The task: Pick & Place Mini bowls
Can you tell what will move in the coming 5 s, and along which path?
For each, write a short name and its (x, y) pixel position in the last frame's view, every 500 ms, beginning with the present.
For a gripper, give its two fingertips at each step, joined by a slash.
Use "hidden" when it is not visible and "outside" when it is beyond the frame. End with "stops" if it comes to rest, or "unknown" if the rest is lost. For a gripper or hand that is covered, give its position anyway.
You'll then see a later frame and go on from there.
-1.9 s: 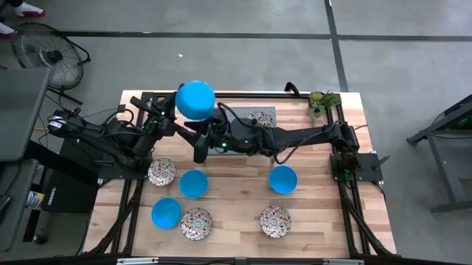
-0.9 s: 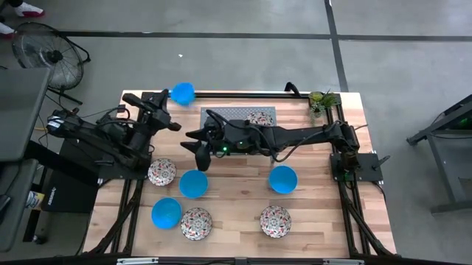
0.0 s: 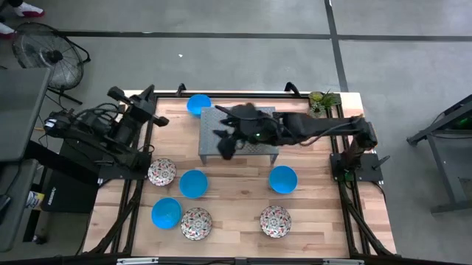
robot's left gripper: (152, 84)/(152, 84) (143, 77)/(143, 77) (144, 75)/(150, 78) (181, 100)/(185, 105) (178, 96)/(181, 98) (181, 89)/(185, 93) (179, 93)/(187, 98) (180, 98)/(189, 103) (182, 102)/(190, 107) (182, 102)/(191, 106) (184, 107)/(191, 112)
robot's right gripper: (214, 131)/(220, 123) (279, 126)/(282, 124) (303, 139)/(304, 139) (313, 136)/(313, 136) (322, 126)/(322, 126) (328, 127)/(328, 127) stops

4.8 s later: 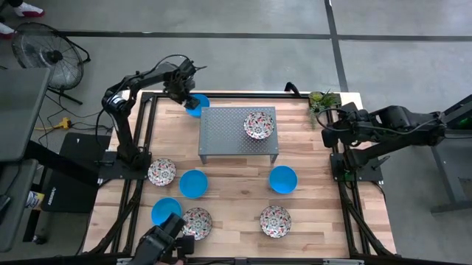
blue bowl: (197, 105) (196, 109) (195, 112) (192, 113) (187, 113) (182, 113) (192, 115) (206, 120) (219, 127) stops
robot's left gripper: (182, 105)/(190, 110) (185, 107)/(190, 110) (187, 108)/(188, 109) (177, 109)/(177, 109) (174, 106)/(174, 106) (175, 106)/(175, 106) (186, 107)/(186, 107) (198, 110)/(198, 110) (212, 120)/(212, 120) stops

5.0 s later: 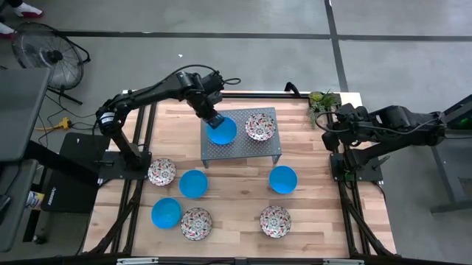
robot's left gripper: (213, 120)/(214, 121) (215, 118)/(216, 119) (222, 101)/(223, 103) (223, 116)/(225, 125) (216, 138)/(215, 150) (189, 147)/(188, 159) (179, 169)/(176, 180) (175, 175)/(172, 187) stops
robot's right gripper: (327, 125)/(327, 125) (326, 127)/(328, 125) (325, 128)/(329, 125) (325, 132)/(329, 128) (323, 151)/(326, 146) (307, 176)/(311, 171) (295, 212)/(301, 209) (289, 223)/(295, 221) stops

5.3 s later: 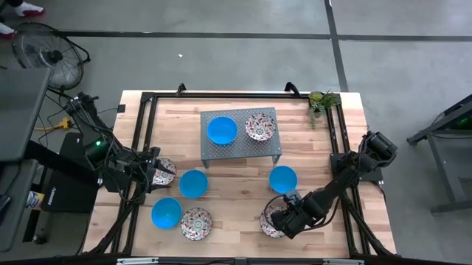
floral patterned bowl: (275, 222) (275, 222) (275, 222) (275, 221) (274, 221) (273, 220) (273, 197) (273, 169) (273, 141) (270, 124) (260, 120)
robot's right gripper: (287, 220)/(292, 218) (286, 220)/(291, 219) (286, 220)/(291, 219) (286, 219)/(287, 219) (285, 219)/(285, 219) (285, 215)/(285, 215) (287, 211)/(287, 211) (282, 176)/(282, 176) (287, 135)/(287, 135) (279, 119)/(279, 119) (272, 116)/(272, 116)

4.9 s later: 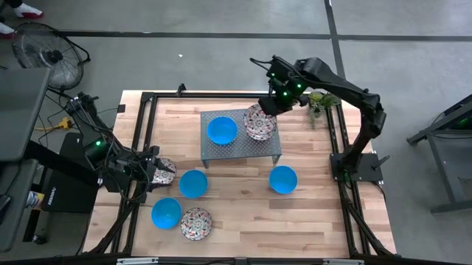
floral patterned bowl: (260, 120) (260, 121) (261, 123) (259, 123) (259, 122) (260, 122) (260, 121) (260, 125) (257, 128) (255, 131) (254, 134)
floral patterned bowl: (260, 127) (260, 127) (260, 127) (260, 127) (260, 127) (260, 127) (260, 127) (260, 129) (257, 130) (255, 133) (253, 135)
robot's right gripper: (272, 116)/(272, 116) (273, 117)/(273, 117) (274, 118)/(274, 118) (273, 119)/(273, 119) (272, 119)/(272, 119) (274, 117)/(274, 117) (272, 115)/(272, 115) (272, 116)/(272, 116) (267, 124)/(267, 124) (267, 129)/(267, 129) (264, 131)/(264, 131)

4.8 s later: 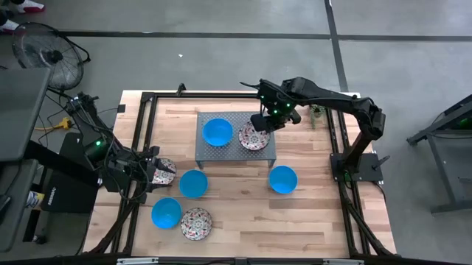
floral patterned bowl: (254, 135) (253, 132) (252, 129) (251, 127) (248, 127) stops
floral patterned bowl: (254, 136) (253, 134) (252, 131) (251, 129) (248, 129) stops
robot's right gripper: (268, 133)/(268, 133) (264, 127)/(264, 127) (263, 128)/(265, 127) (259, 129)/(264, 128) (257, 128)/(262, 127) (255, 119)/(260, 118) (260, 118)/(260, 118) (253, 114)/(253, 114) (254, 119)/(254, 119) (258, 126)/(258, 126) (260, 121)/(260, 121)

